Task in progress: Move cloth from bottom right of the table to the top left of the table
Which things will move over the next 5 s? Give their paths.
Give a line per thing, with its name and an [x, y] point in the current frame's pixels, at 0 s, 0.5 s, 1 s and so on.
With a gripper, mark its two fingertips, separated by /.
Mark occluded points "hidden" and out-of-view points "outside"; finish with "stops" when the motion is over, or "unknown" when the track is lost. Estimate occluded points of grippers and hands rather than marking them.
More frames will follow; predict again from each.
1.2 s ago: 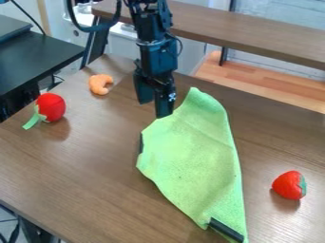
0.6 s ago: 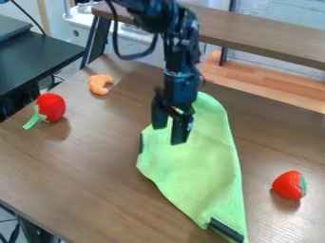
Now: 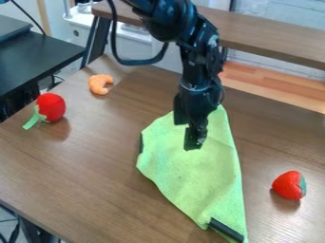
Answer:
green cloth: [195, 162] [195, 162] [195, 162] [183, 163] [151, 154] [137, 151] [152, 154] [192, 157] [213, 159] [197, 161] [163, 161]
black robot gripper: [181, 124]/[192, 149] [194, 123]/[206, 147] [190, 139]/[202, 161] [172, 144]/[183, 164] [136, 137]/[146, 156] [123, 134]/[134, 151] [143, 134]/[155, 150] [183, 135]/[196, 151] [202, 135]/[215, 152] [184, 139]/[195, 158] [148, 141]/[158, 161]

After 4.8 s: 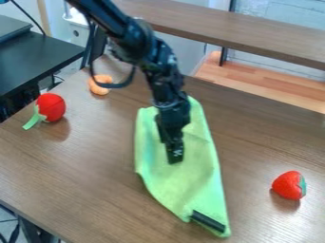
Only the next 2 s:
green cloth: [181, 163] [136, 157] [110, 156] [121, 154] [127, 153]
black robot gripper: [166, 142]/[176, 162] [122, 139]/[131, 159] [99, 138]/[106, 158] [114, 136]/[121, 155] [123, 134]/[129, 153]

